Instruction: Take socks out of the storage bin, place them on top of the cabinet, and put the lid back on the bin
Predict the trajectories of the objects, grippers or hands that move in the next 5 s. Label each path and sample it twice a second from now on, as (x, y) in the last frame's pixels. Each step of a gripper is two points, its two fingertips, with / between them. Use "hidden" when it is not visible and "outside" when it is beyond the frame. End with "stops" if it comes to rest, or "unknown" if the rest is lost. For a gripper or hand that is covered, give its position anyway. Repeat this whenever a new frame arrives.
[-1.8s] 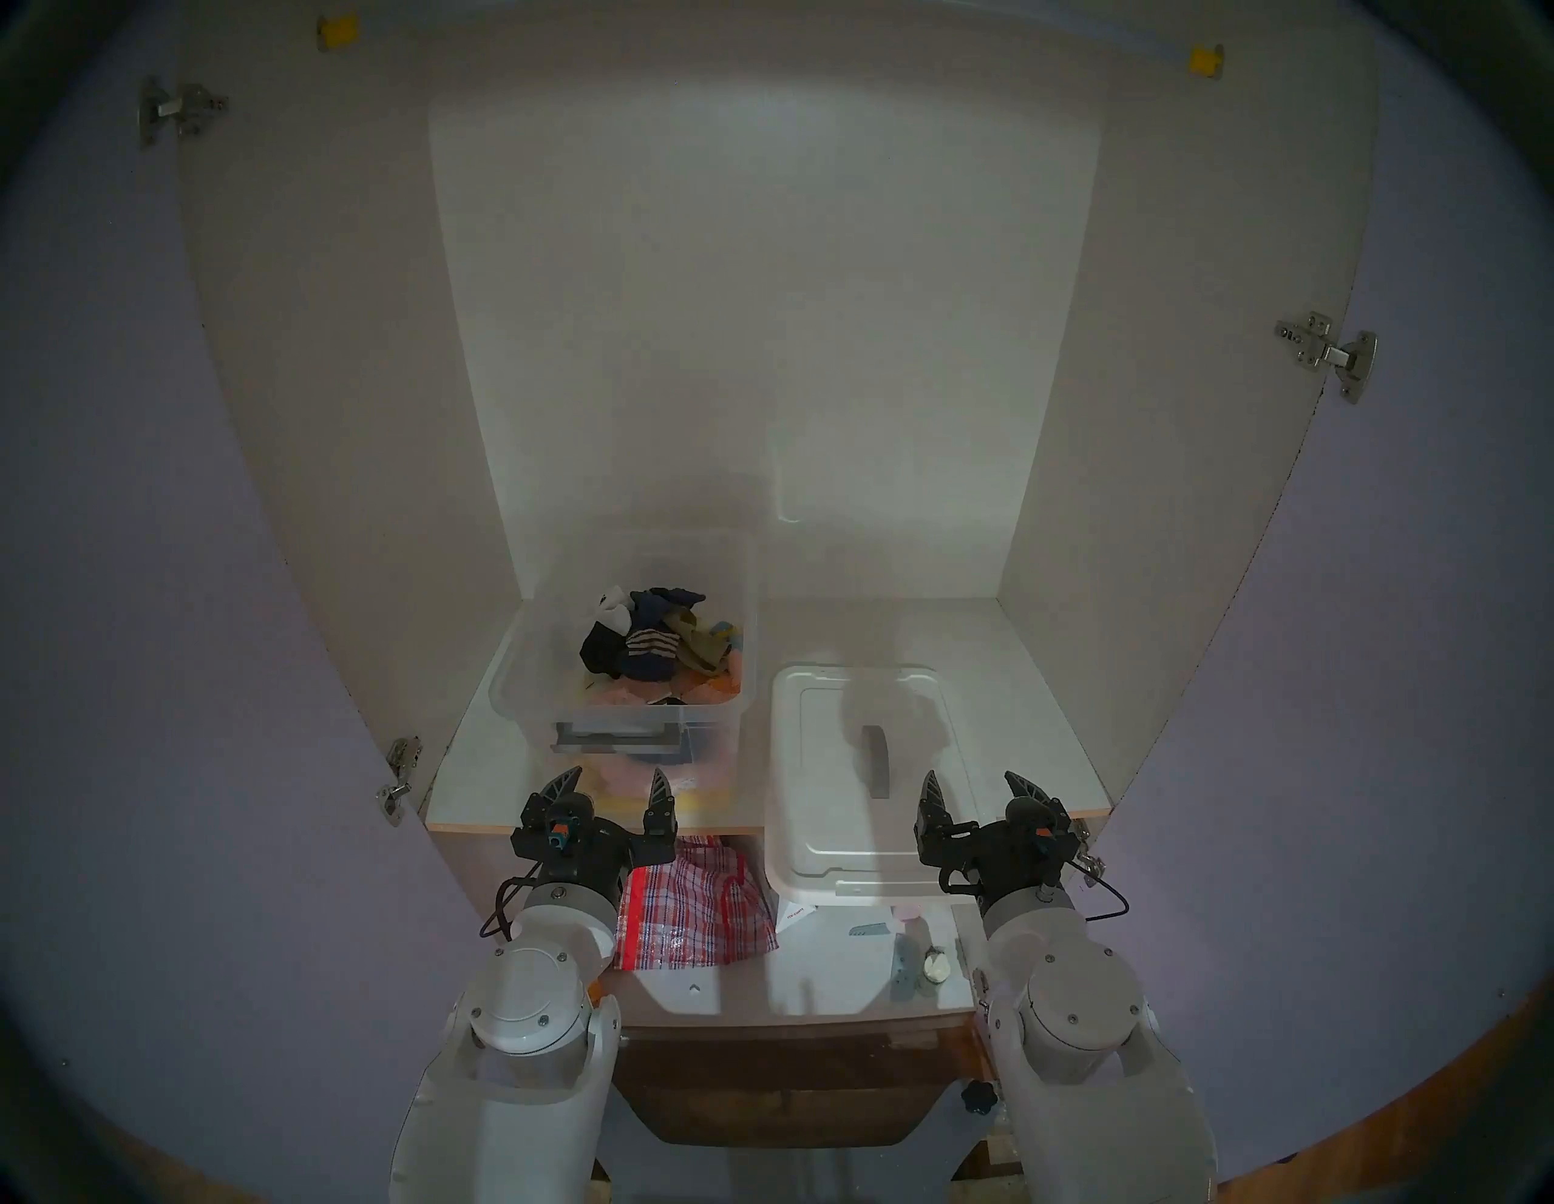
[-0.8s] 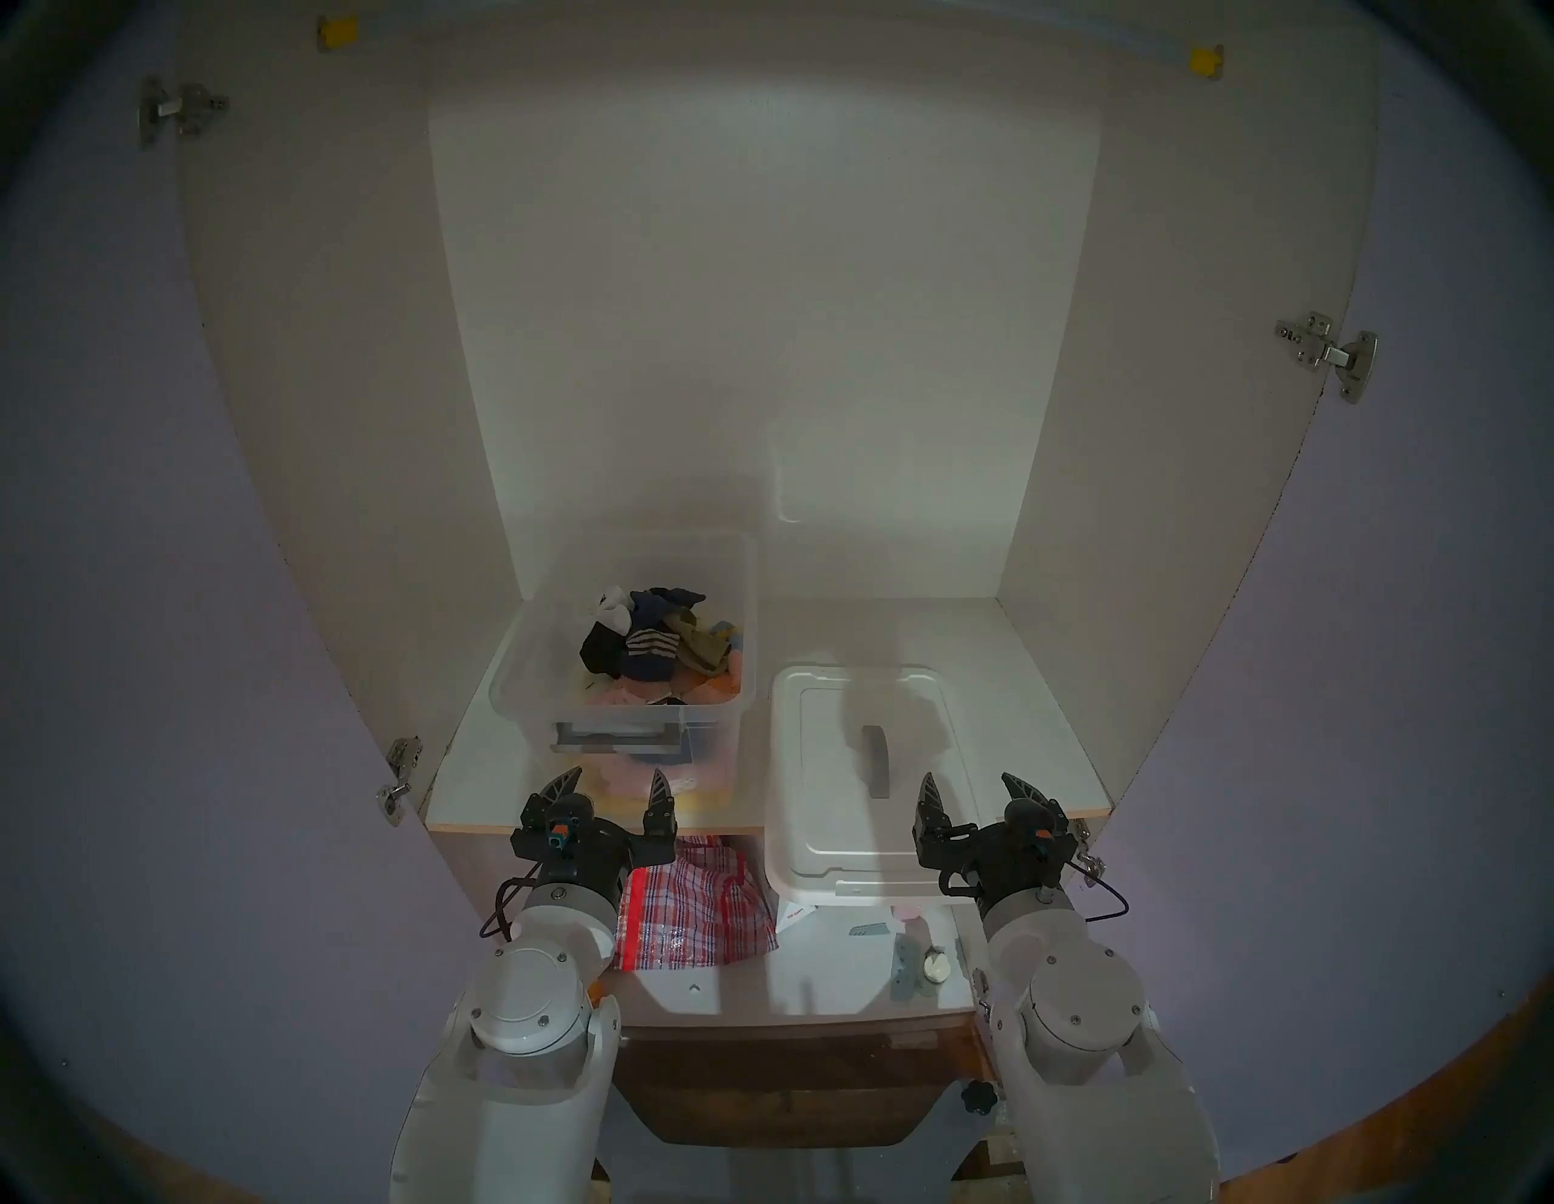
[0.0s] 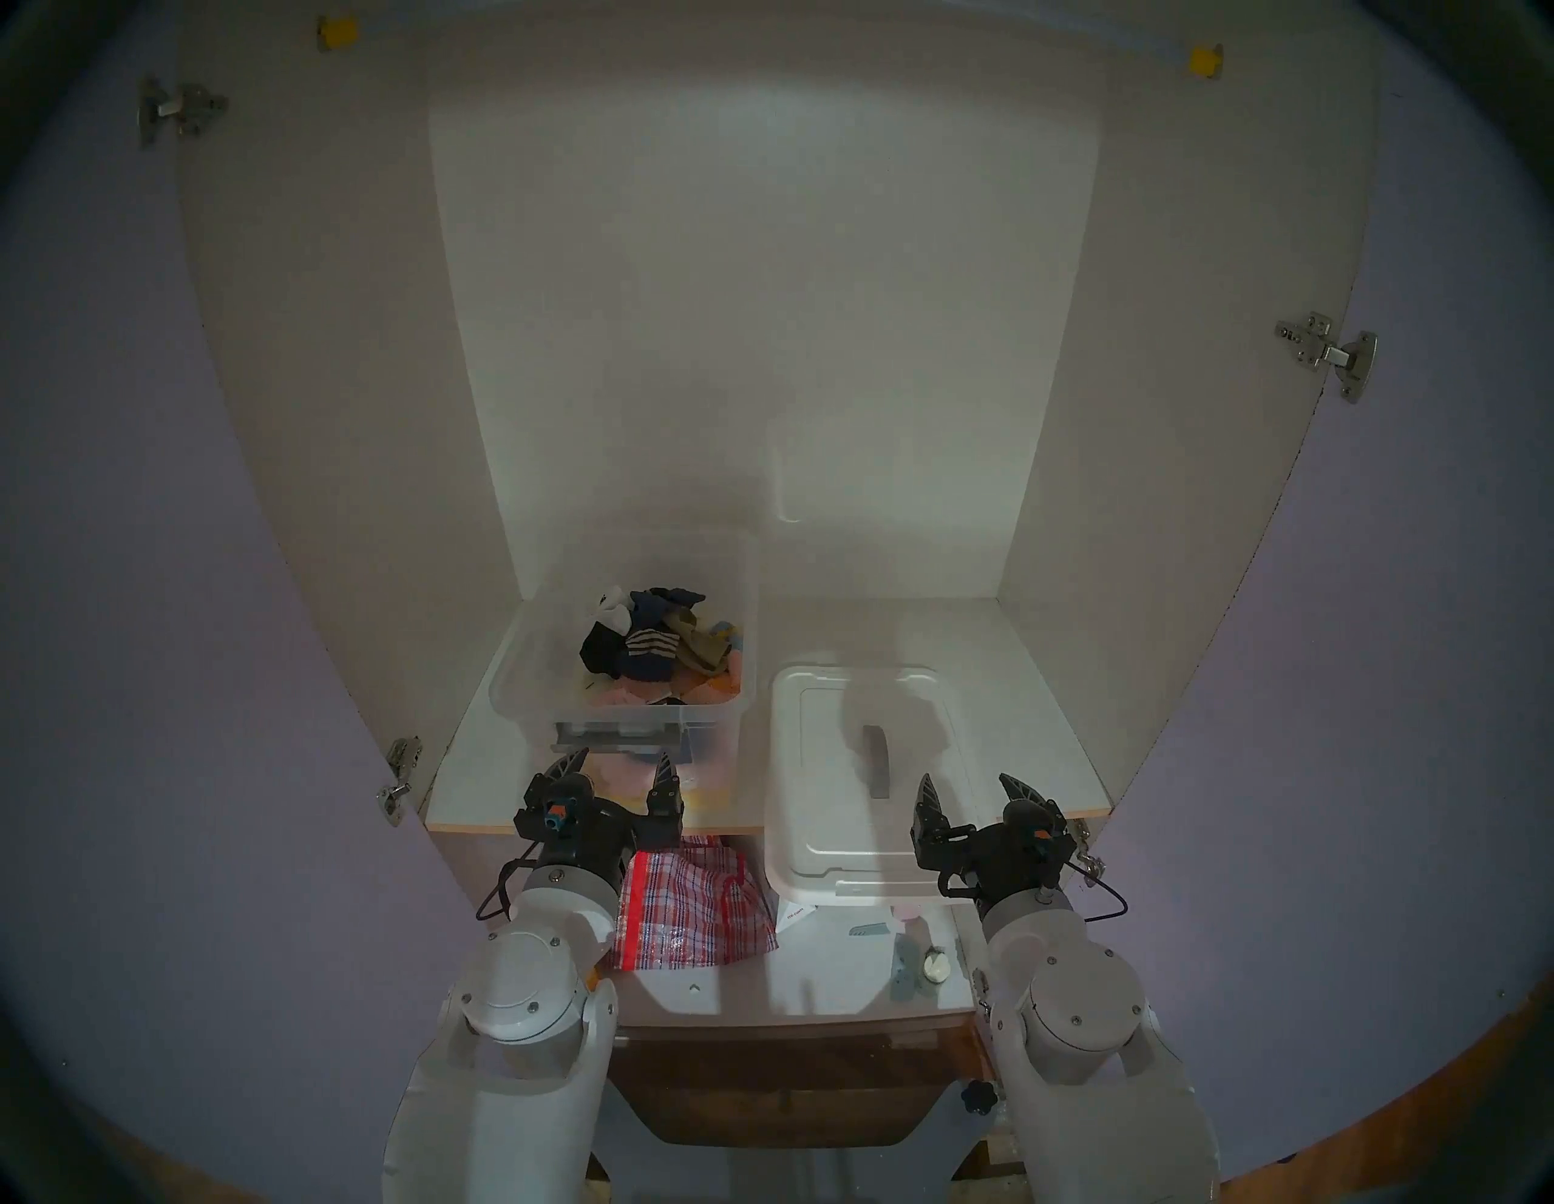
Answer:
robot's left gripper: (584, 748)/(658, 749) (553, 731)/(627, 752) (587, 666)/(659, 680) (635, 628)/(697, 648) (640, 602)/(697, 618) (648, 641)/(700, 660) (645, 632)/(693, 655) (689, 642)/(737, 660) (648, 691)/(703, 685) (634, 686)/(690, 695) (646, 709)/(701, 720)

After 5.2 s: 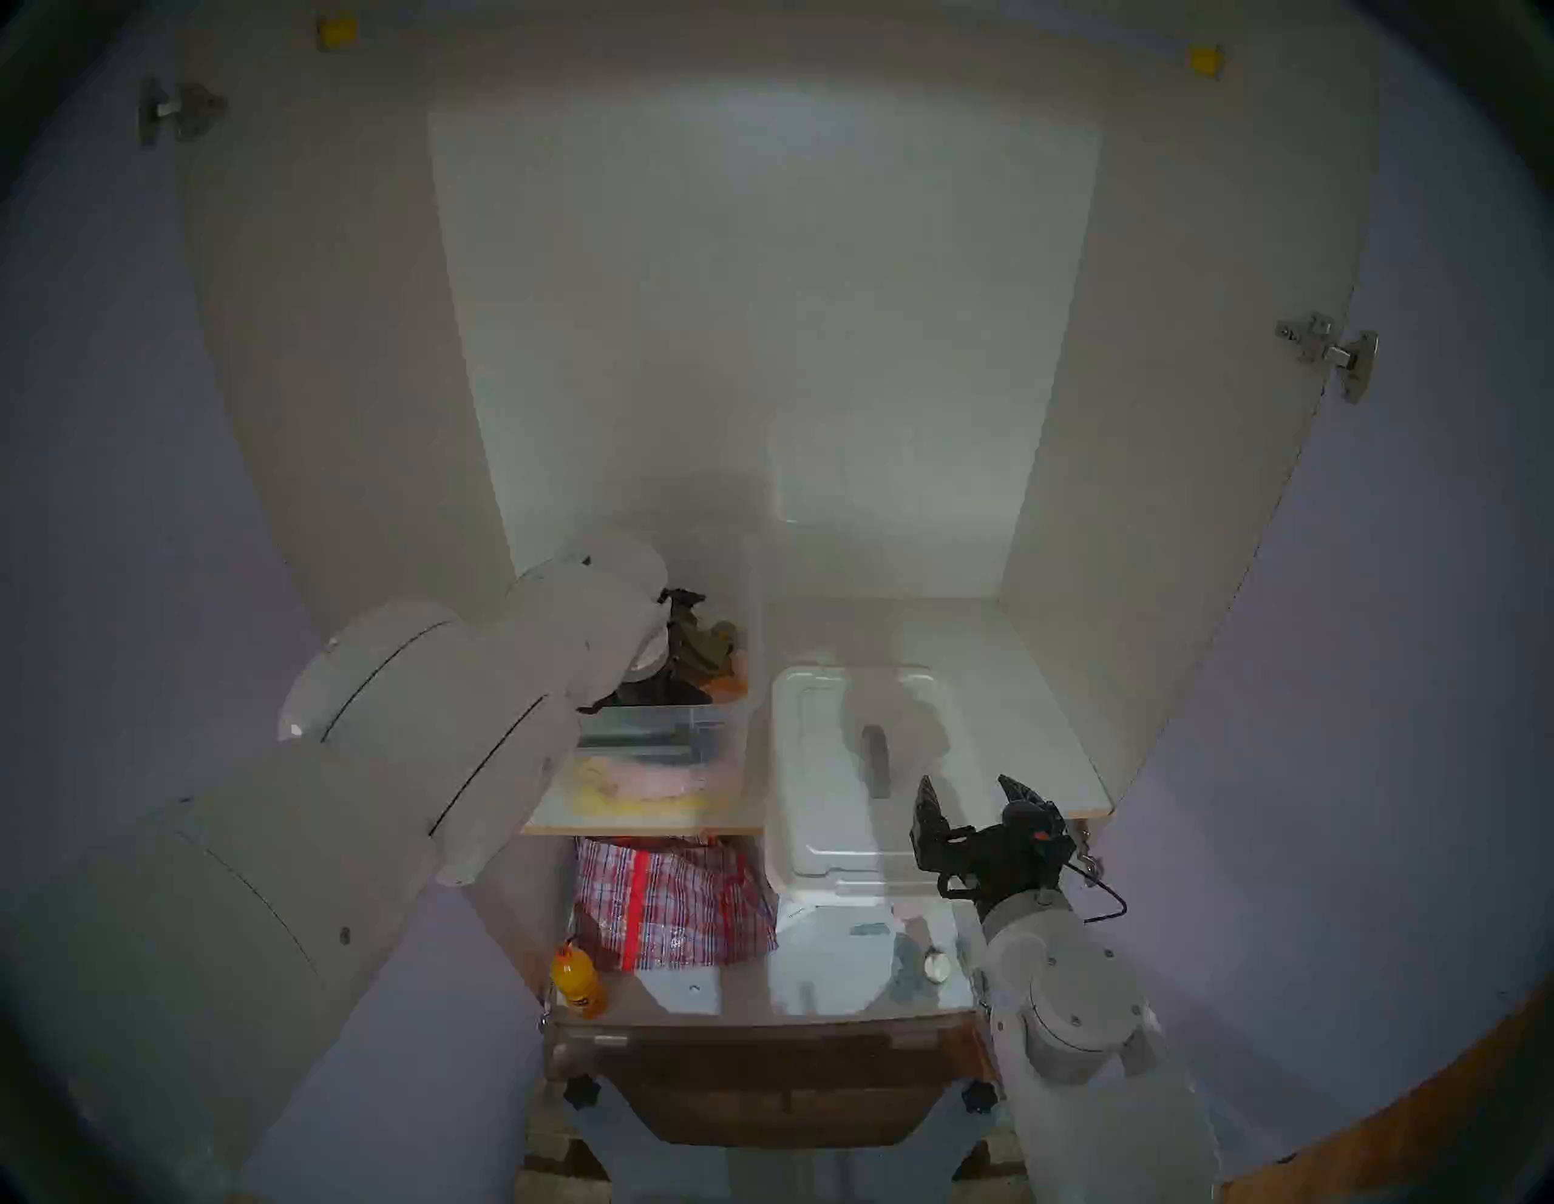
black socks: (673, 721) (676, 730) (677, 731) (682, 692) (682, 643) (670, 564) (664, 511) (593, 483) (546, 493) hidden hidden
robot's left gripper: (641, 725)/(695, 740) (655, 745)/(708, 760) (686, 765)/(690, 766) (681, 697)/(686, 699) (673, 631)/(678, 632) (672, 540)/(677, 541) (643, 508)/(648, 509) (573, 462)/(579, 463) (521, 496)/(526, 498) (492, 503)/(498, 505) (490, 532)/(498, 534)

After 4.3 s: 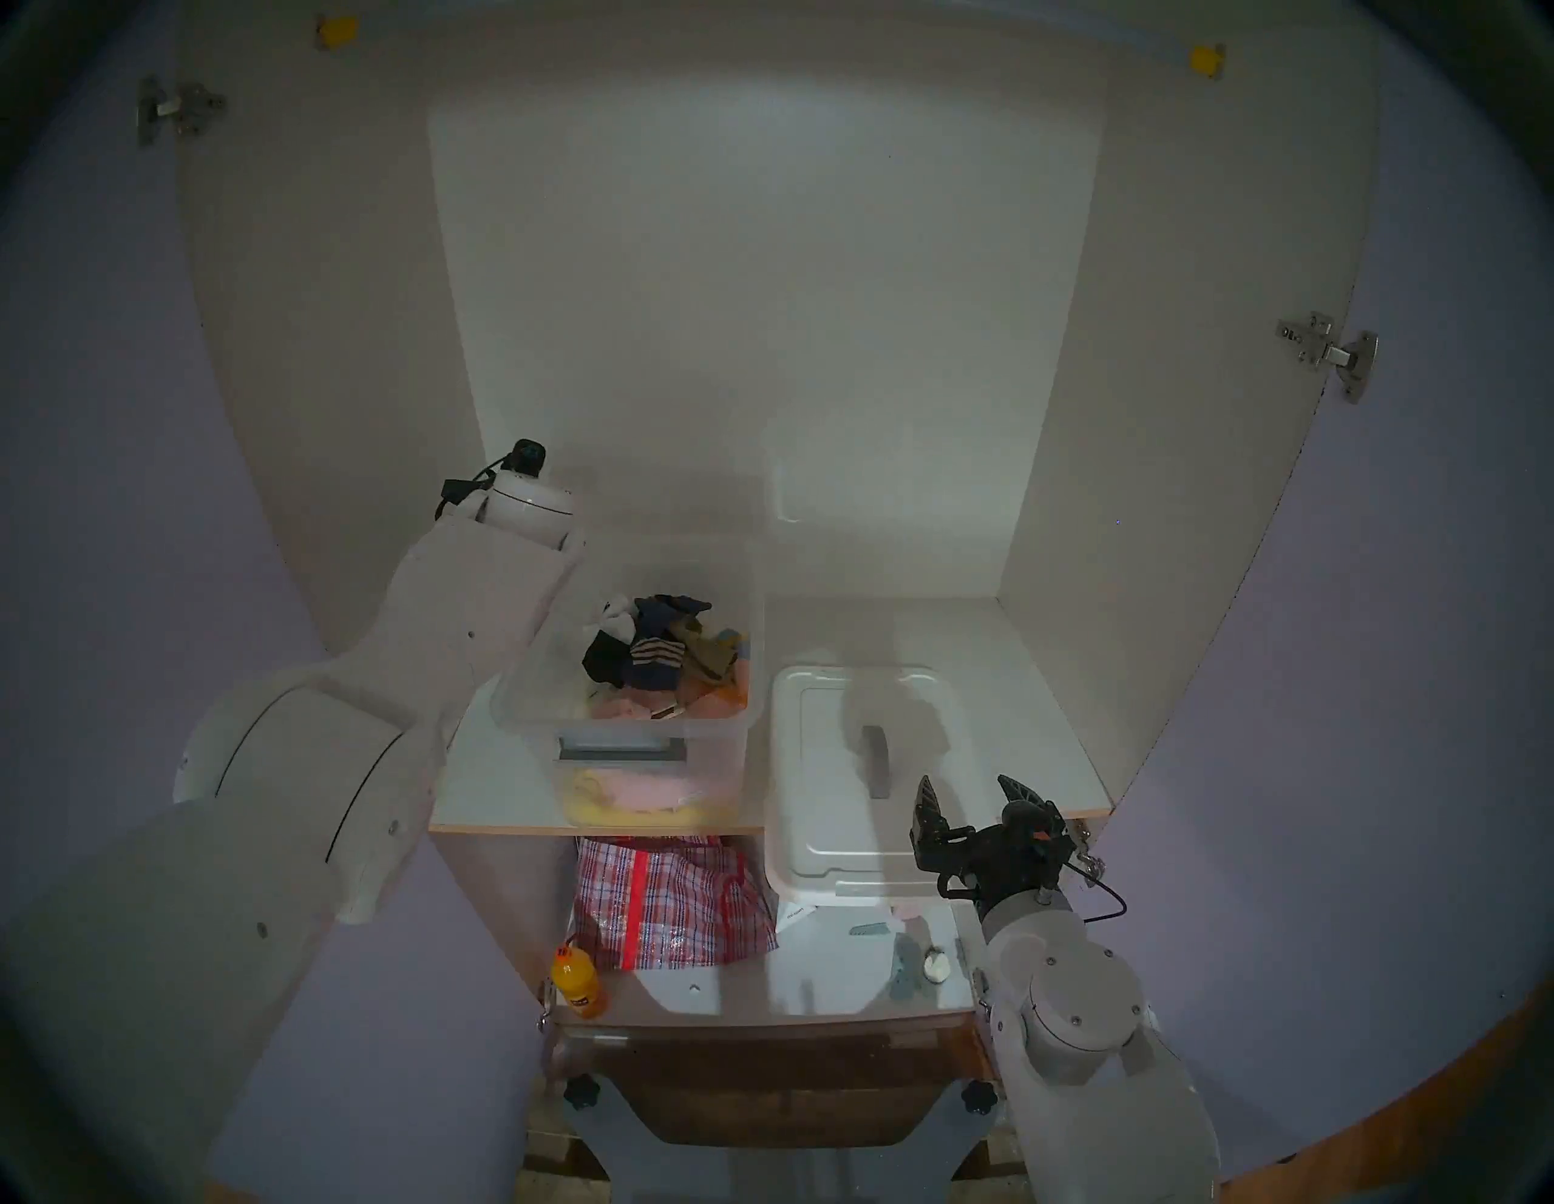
white bin lid with gray handle: (874, 779) (874, 779) (874, 779) (874, 779) (874, 779) (874, 779) (881, 777) (900, 771) (918, 765) (937, 670) (883, 621)
robot's left gripper: (499, 492)/(504, 494) (490, 540)/(495, 542) (458, 546)/(516, 560) (469, 522)/(528, 535) stops
robot's right gripper: (994, 781)/(923, 781) (994, 781)/(923, 781) (994, 782)/(923, 782) (995, 782)/(925, 782) (978, 758)/(922, 766) (935, 747)/(882, 744) (919, 738)/(868, 732) (897, 750)/(849, 745) (915, 735)/(907, 734) (930, 648)/(923, 647) (931, 537)/(926, 535)

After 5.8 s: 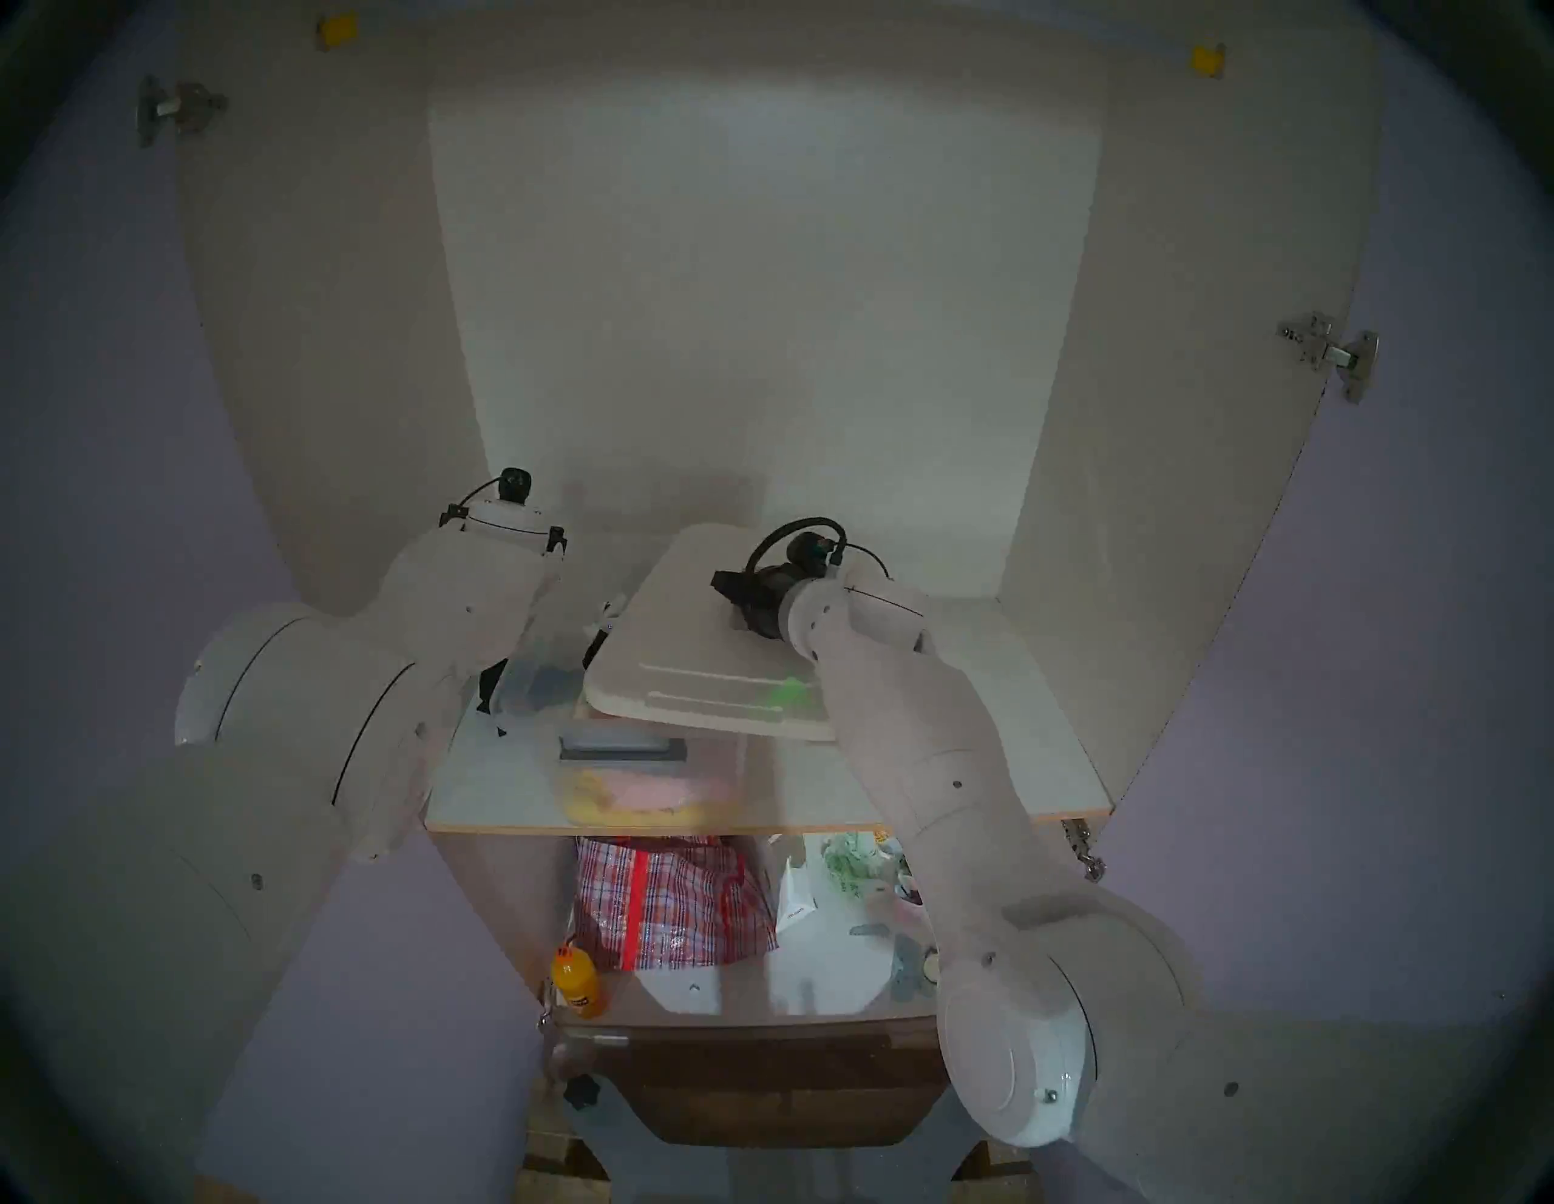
white bin lid with gray handle: (729, 631) (687, 631) (663, 633) (638, 635) (636, 617) (631, 623) (626, 629) (618, 635) (604, 640) (611, 648) (622, 643)
robot's right gripper: (731, 588)/(727, 586) (698, 594)/(694, 593) (641, 583)/(639, 582) (610, 594)/(608, 594) (629, 578)/(627, 578) (624, 592)/(622, 592) (625, 587)/(623, 587) (620, 588)/(618, 587) (594, 596)/(592, 595) (600, 608)/(598, 608) (609, 600)/(607, 600)

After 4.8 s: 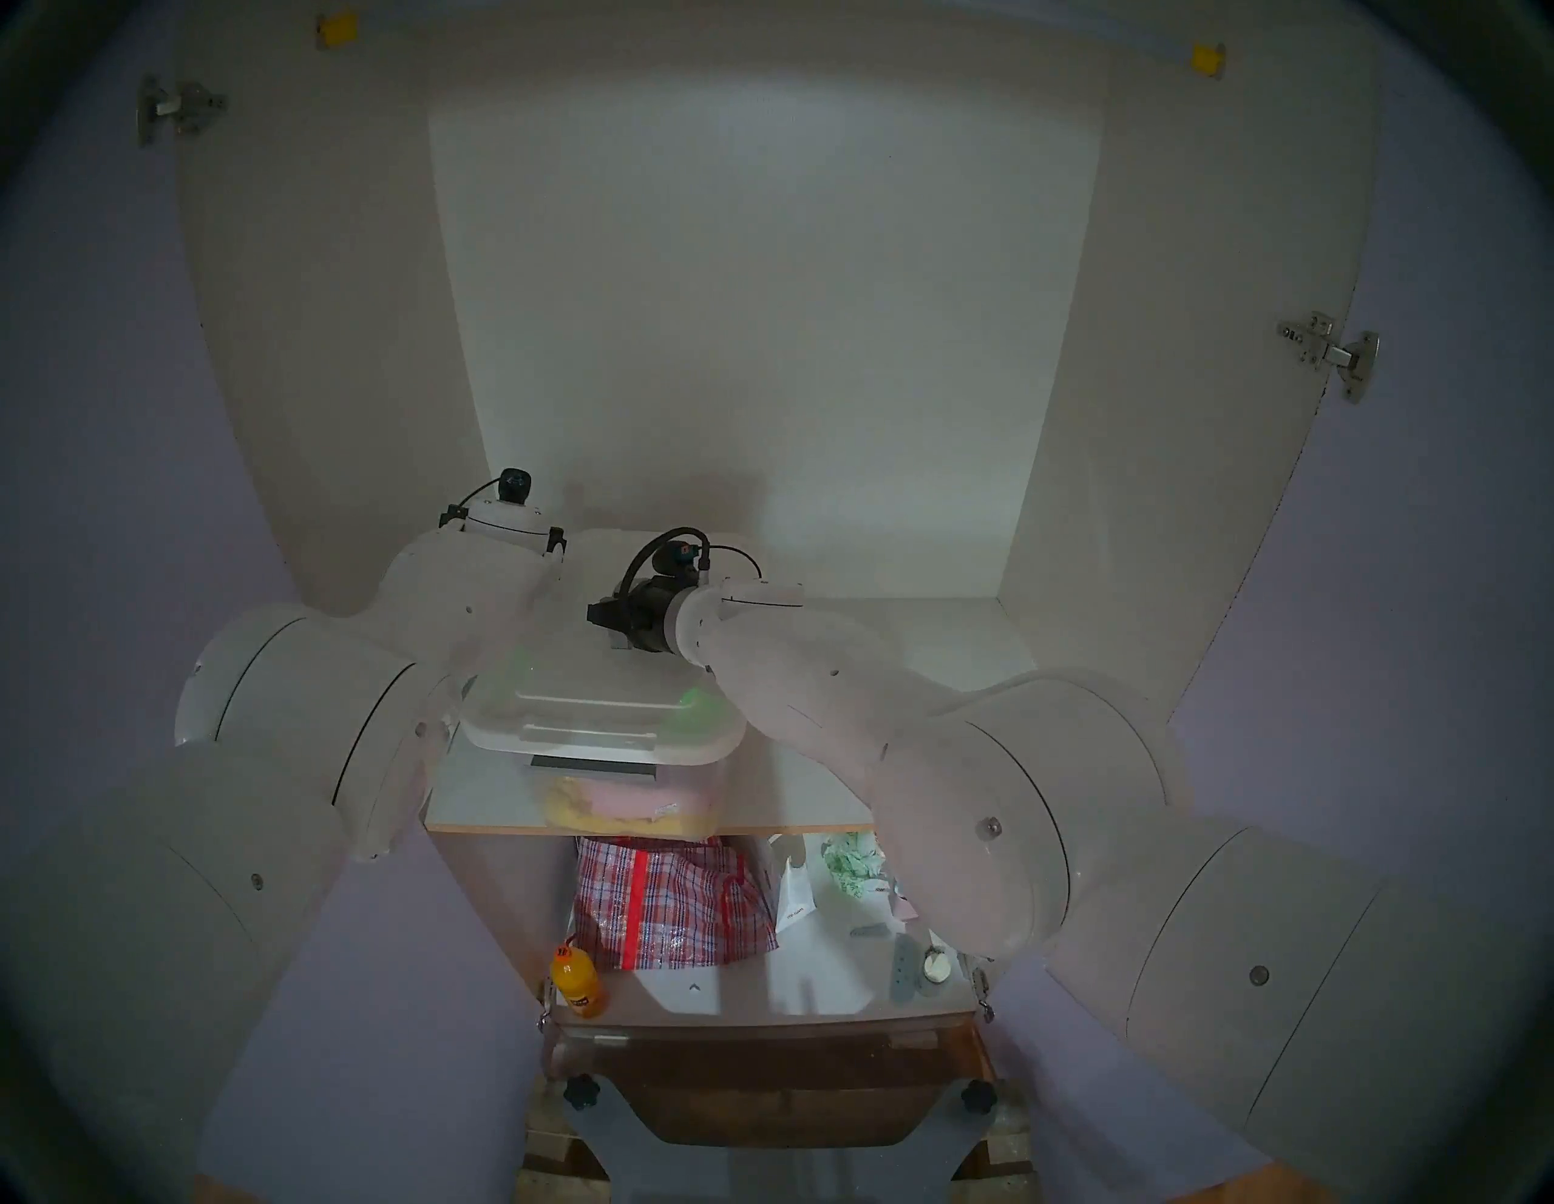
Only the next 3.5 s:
robot's right gripper: (602, 606)/(600, 606) (623, 597)/(620, 597) (605, 605)/(603, 605) (603, 607)/(601, 607) (640, 601)/(584, 597) (715, 566)/(661, 562) (776, 518)/(726, 520) (827, 551)/(777, 559)

